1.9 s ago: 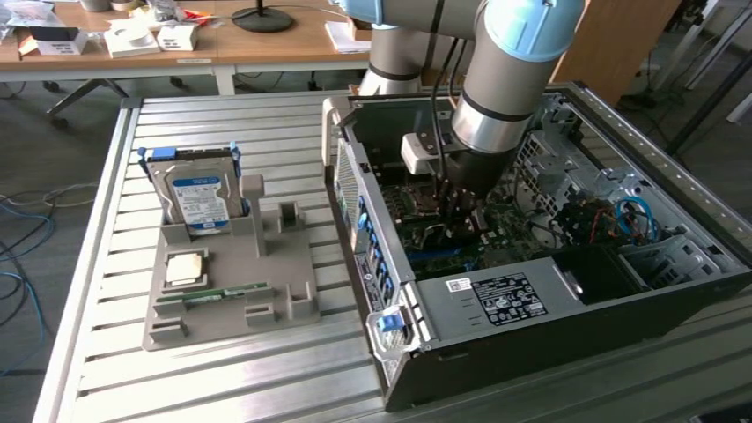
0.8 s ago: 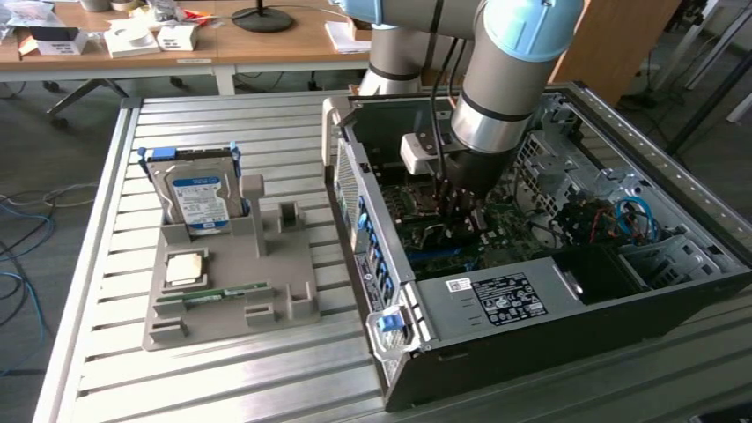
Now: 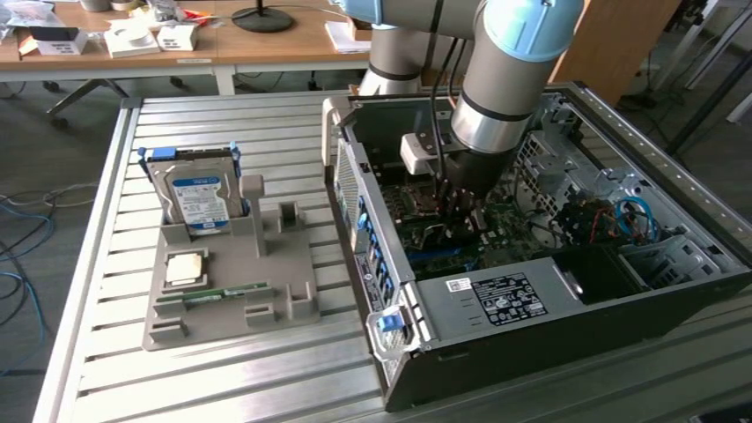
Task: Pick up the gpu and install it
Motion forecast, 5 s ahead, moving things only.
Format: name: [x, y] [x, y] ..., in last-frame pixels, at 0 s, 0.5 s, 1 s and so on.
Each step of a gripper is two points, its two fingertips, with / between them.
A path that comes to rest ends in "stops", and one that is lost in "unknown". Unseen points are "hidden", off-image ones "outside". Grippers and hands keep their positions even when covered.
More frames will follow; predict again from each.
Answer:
robot gripper: [444, 240]/[441, 234] [444, 240]/[440, 232] [445, 240]/[440, 230] [445, 240]/[440, 229] [445, 240]/[439, 227] [447, 232]/[441, 219] [448, 225]/[442, 211] [450, 218]/[444, 204] [452, 210]/[446, 196] [454, 203]/[447, 188] [457, 195]/[449, 180]

